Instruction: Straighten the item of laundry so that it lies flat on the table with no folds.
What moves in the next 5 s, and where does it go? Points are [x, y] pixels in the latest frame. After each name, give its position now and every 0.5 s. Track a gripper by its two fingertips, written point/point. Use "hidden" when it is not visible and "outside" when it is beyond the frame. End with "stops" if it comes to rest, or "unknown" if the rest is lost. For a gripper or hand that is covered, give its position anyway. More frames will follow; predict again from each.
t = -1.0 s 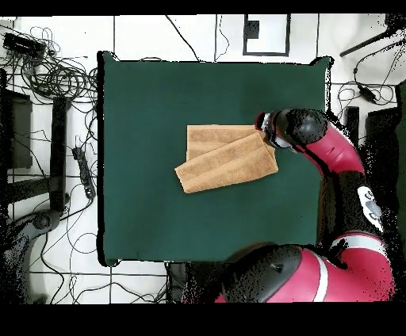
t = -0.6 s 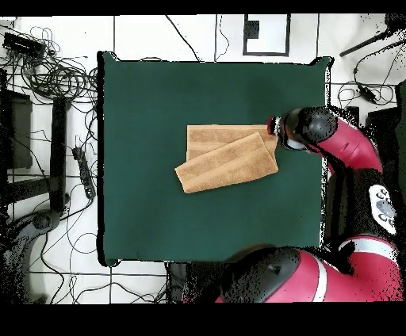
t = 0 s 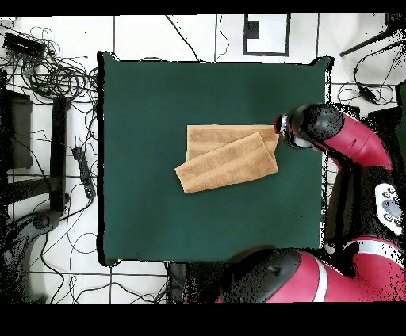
gripper: [288, 127]/[288, 127] [284, 126]/[284, 126] [259, 131]/[259, 131] [242, 125]/[242, 125] [219, 109]/[219, 109] [204, 110]/[204, 110] [210, 115]/[210, 115] [232, 128]/[232, 128] [245, 129]/[245, 129] [229, 131]/[229, 131] [221, 134]/[221, 134]

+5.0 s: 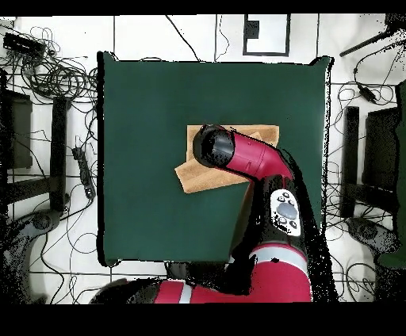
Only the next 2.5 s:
orange towel: [227, 156] [227, 156] [228, 153] [230, 150] stops
gripper: [221, 134]/[221, 134] [222, 130]/[222, 130] [226, 123]/[226, 123] [234, 118]/[234, 118] [246, 116]/[246, 116] [247, 109]/[247, 109]

